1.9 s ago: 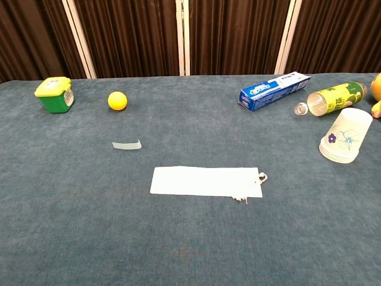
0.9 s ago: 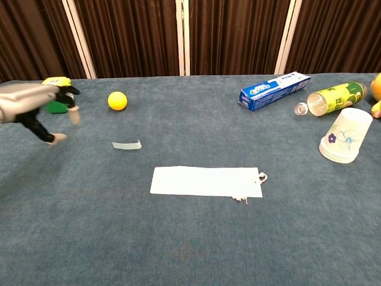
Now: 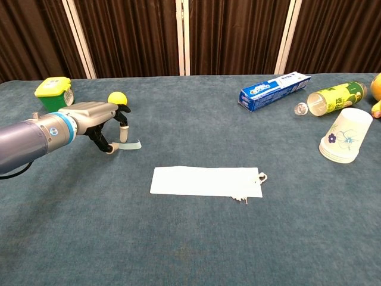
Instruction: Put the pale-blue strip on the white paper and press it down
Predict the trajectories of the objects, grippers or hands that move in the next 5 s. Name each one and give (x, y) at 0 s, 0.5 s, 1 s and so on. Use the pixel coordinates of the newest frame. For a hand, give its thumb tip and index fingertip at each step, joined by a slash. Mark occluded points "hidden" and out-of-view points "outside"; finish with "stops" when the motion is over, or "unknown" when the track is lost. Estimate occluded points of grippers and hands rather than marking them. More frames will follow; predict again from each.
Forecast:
pale-blue strip: (127, 145) (129, 146) (154, 149) (189, 163) (199, 170) stops
left robot hand: (117, 145)/(123, 141) (121, 145)/(122, 143) (146, 147)/(147, 145) (180, 161)/(184, 155) (181, 181)/(213, 127) (141, 137)/(170, 77) (63, 91)/(88, 24) outside outside outside outside
right robot hand: outside outside outside outside outside outside outside (349, 172)/(299, 119) (249, 168)/(218, 148) (222, 158)/(201, 158) (215, 161)/(198, 166)

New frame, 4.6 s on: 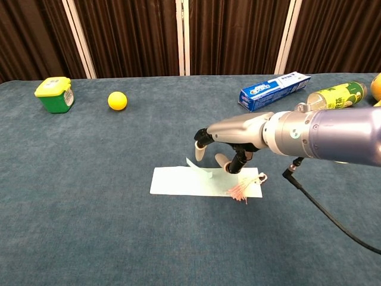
right robot hand: (217, 156)/(199, 160) (215, 162)/(198, 167) (209, 170)/(190, 176) (214, 170)/(199, 178) (219, 174)/(204, 182) (223, 175)/(209, 184) (226, 170)/(213, 180) stops

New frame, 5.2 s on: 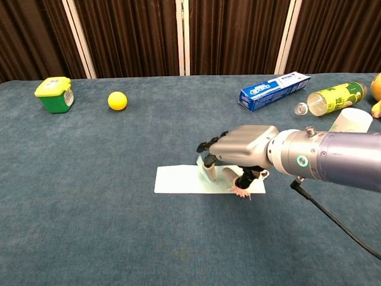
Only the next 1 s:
pale-blue strip: (204, 170) (213, 173) (214, 173)
right robot hand: (224, 170)/(213, 180) (232, 118)/(213, 125) (380, 98)/(335, 54)

